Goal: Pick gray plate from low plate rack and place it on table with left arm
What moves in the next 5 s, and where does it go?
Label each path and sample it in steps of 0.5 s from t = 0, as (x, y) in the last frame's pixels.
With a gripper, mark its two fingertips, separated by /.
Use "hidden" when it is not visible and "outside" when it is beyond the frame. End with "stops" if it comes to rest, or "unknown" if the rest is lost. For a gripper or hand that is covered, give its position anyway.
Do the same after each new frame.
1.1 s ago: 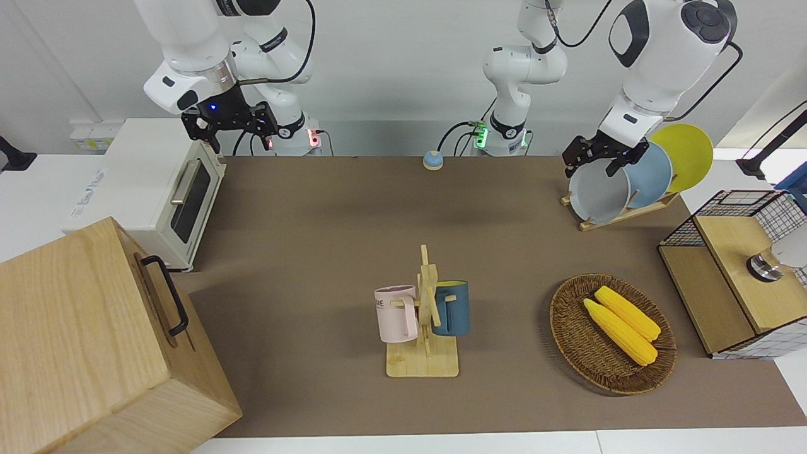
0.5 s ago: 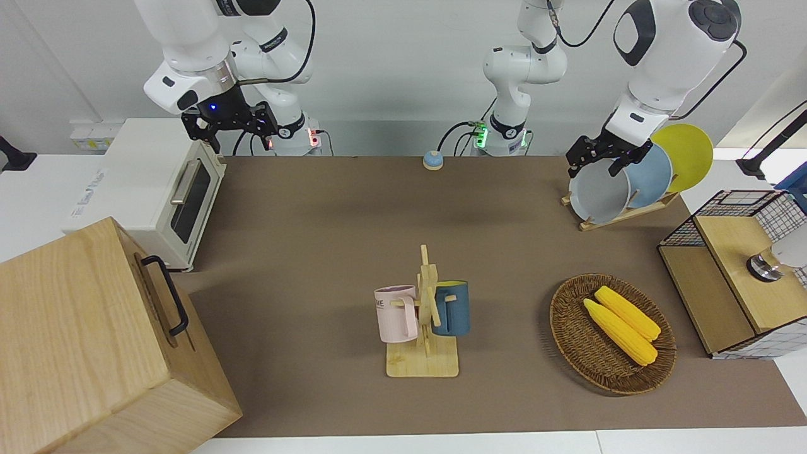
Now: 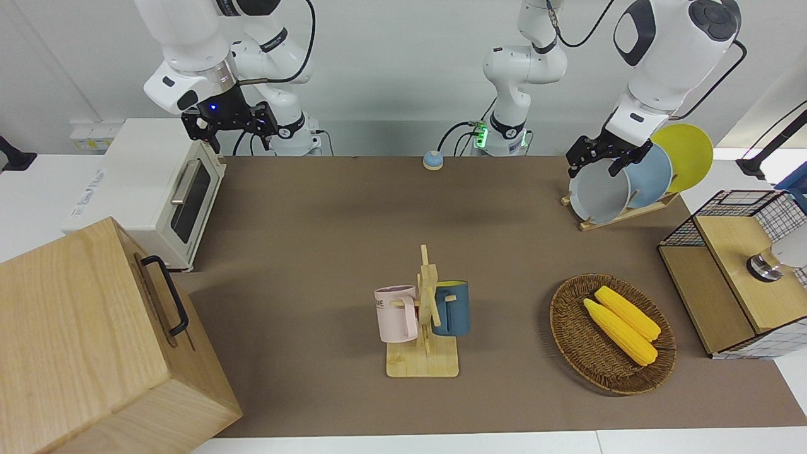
gray plate: (599, 190) (599, 190) (599, 190) (599, 190) (599, 190) (599, 190) (600, 190) (606, 187) (614, 173) (614, 159) (614, 144)
robot's left gripper: (579, 176)/(617, 173) (609, 174)/(648, 166) (625, 166)/(662, 159) (612, 174)/(645, 167) (605, 177)/(631, 172) (611, 178)/(615, 177) (611, 178)/(614, 177) (615, 176)/(619, 176) (627, 161)/(631, 160) (636, 132)/(640, 132) (622, 131)/(625, 130)

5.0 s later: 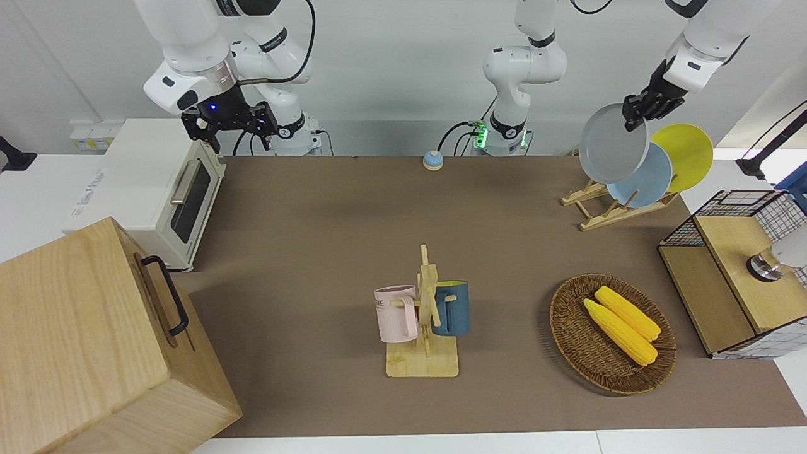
gray plate: (614, 144) (561, 171) (525, 197) (511, 205) (507, 211) (507, 212) (508, 213) (505, 217) (501, 223) stops
robot's left gripper: (622, 131)/(625, 130) (581, 156)/(584, 156) (543, 186)/(546, 186) (524, 199)/(527, 199) (522, 203)/(525, 203) (522, 205)/(525, 205) (522, 205)/(526, 205) (518, 206)/(536, 206) (527, 203)/(554, 203) (565, 192)/(600, 192) (597, 178)/(637, 177)

